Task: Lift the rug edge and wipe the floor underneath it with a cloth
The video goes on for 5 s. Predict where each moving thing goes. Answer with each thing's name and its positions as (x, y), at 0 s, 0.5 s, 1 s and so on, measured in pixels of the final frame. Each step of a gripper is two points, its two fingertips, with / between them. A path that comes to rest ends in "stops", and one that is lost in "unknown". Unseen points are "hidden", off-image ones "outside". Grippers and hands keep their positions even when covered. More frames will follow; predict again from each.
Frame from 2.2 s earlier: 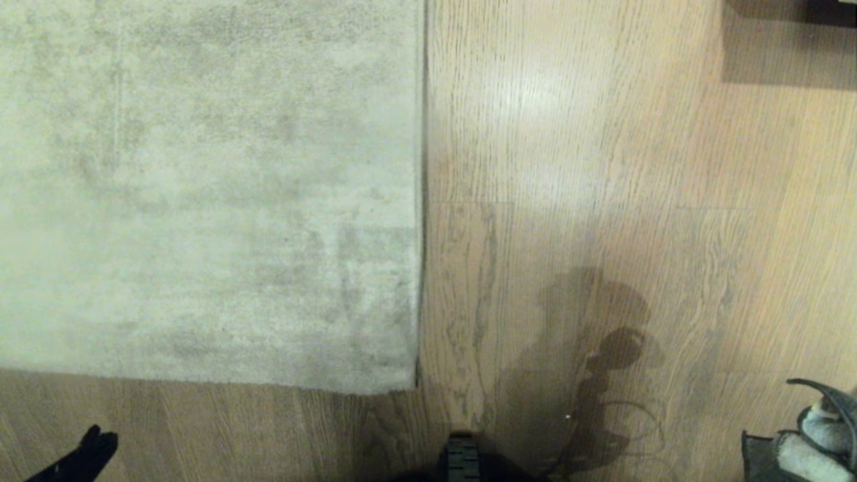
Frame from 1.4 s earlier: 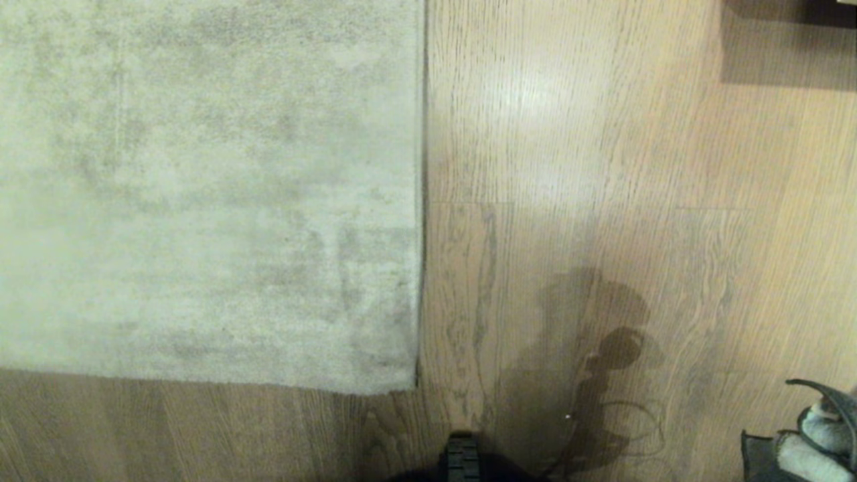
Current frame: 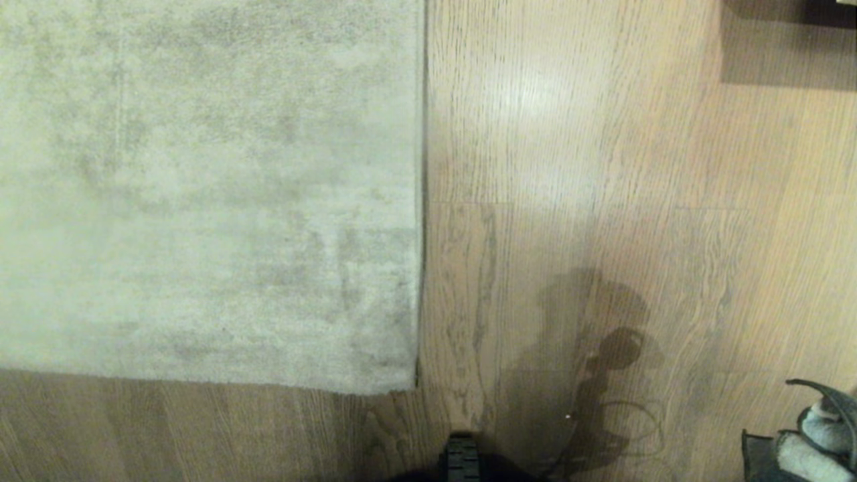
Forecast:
dark grey cloth: (811, 442) (811, 442) (807, 443) (807, 443) (811, 442) (812, 442) (811, 442) (807, 434) (800, 422) (757, 338) (728, 285)
robot's right gripper: outside outside outside outside outside outside outside outside outside (807, 345)/(810, 344) (757, 255)/(760, 255)

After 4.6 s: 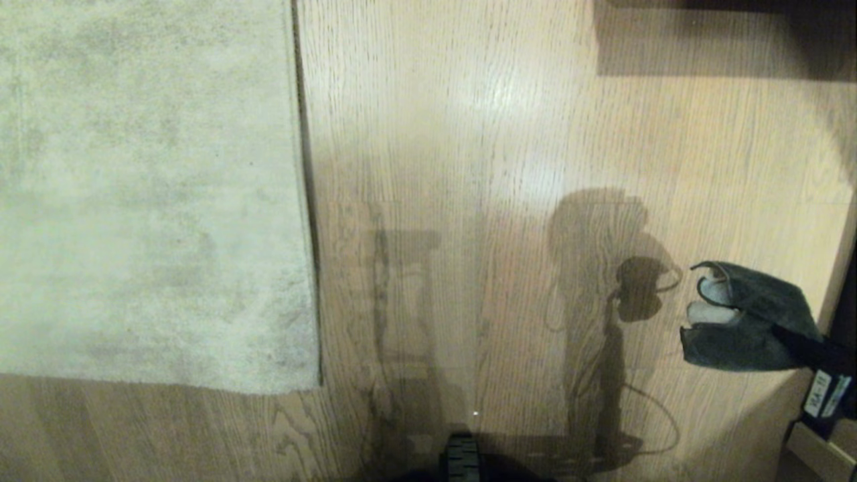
dark grey cloth: (747, 319) (723, 276) (702, 239) (703, 235) stops
robot's right gripper: (791, 325)/(794, 325) (751, 244)/(754, 244) (746, 232)/(748, 232) (728, 228)/(763, 225) (723, 224)/(778, 220) (734, 230)/(802, 225) (753, 256)/(832, 251) (788, 268)/(824, 264) (814, 307)/(816, 307) (849, 375)/(851, 375) outside

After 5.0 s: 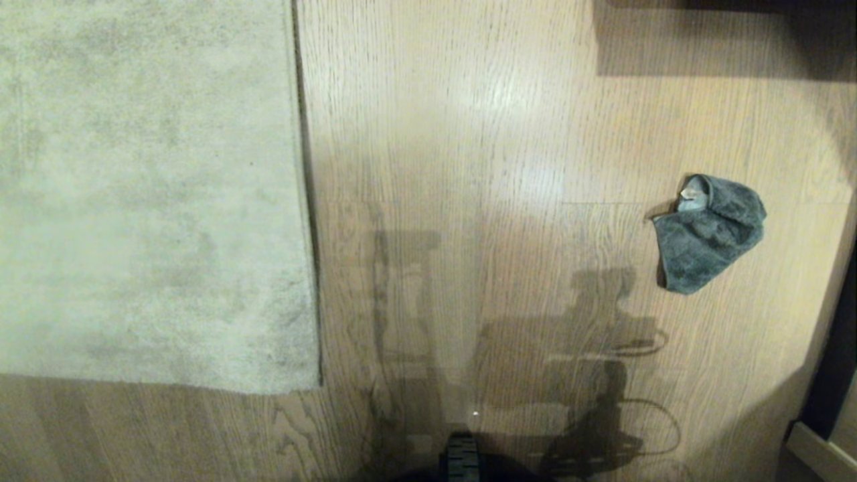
dark grey cloth: (707, 230) (707, 230) (707, 230) (707, 230) (707, 230) (707, 230) (702, 234) (682, 247) (661, 261) (643, 276) (629, 293)

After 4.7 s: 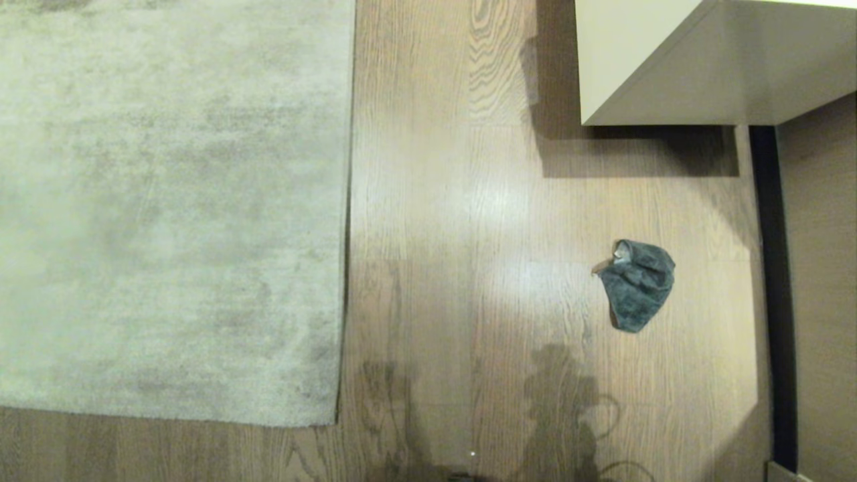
dark grey cloth: (636, 284) (624, 300) (613, 316) (605, 334) (599, 352) (594, 370) (590, 388) (587, 409) (587, 425) stops

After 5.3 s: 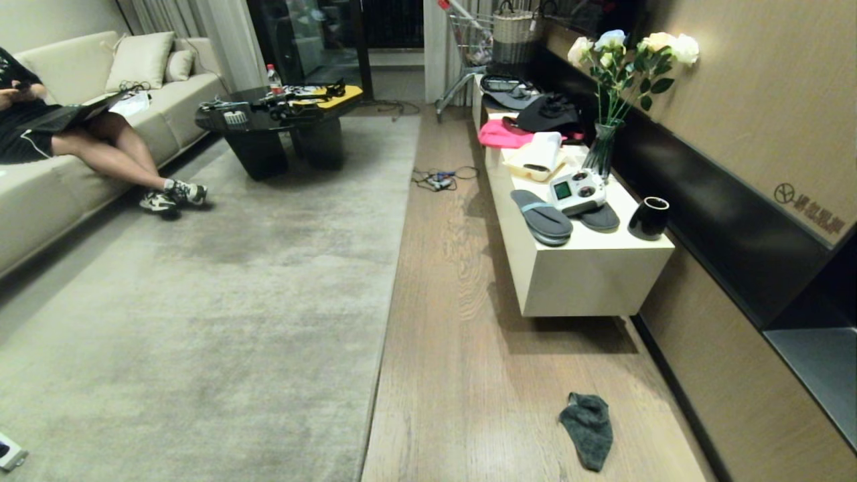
dark grey cloth: (587, 428) (586, 429) (581, 436) (575, 446) (568, 454) (563, 459) (560, 463) stops

